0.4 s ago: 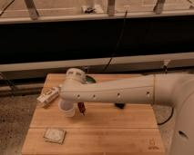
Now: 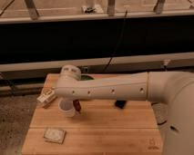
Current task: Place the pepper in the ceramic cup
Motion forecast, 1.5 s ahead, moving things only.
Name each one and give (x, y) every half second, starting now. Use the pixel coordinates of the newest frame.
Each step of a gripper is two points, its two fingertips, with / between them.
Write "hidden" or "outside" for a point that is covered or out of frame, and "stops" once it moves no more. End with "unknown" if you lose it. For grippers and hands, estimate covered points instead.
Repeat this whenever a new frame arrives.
dark red pepper: (77, 105) (71, 102) (67, 102) (66, 104)
robot's right gripper: (75, 100)/(74, 101) (72, 97)/(64, 101) (73, 93)/(55, 104) (72, 94)/(60, 102)

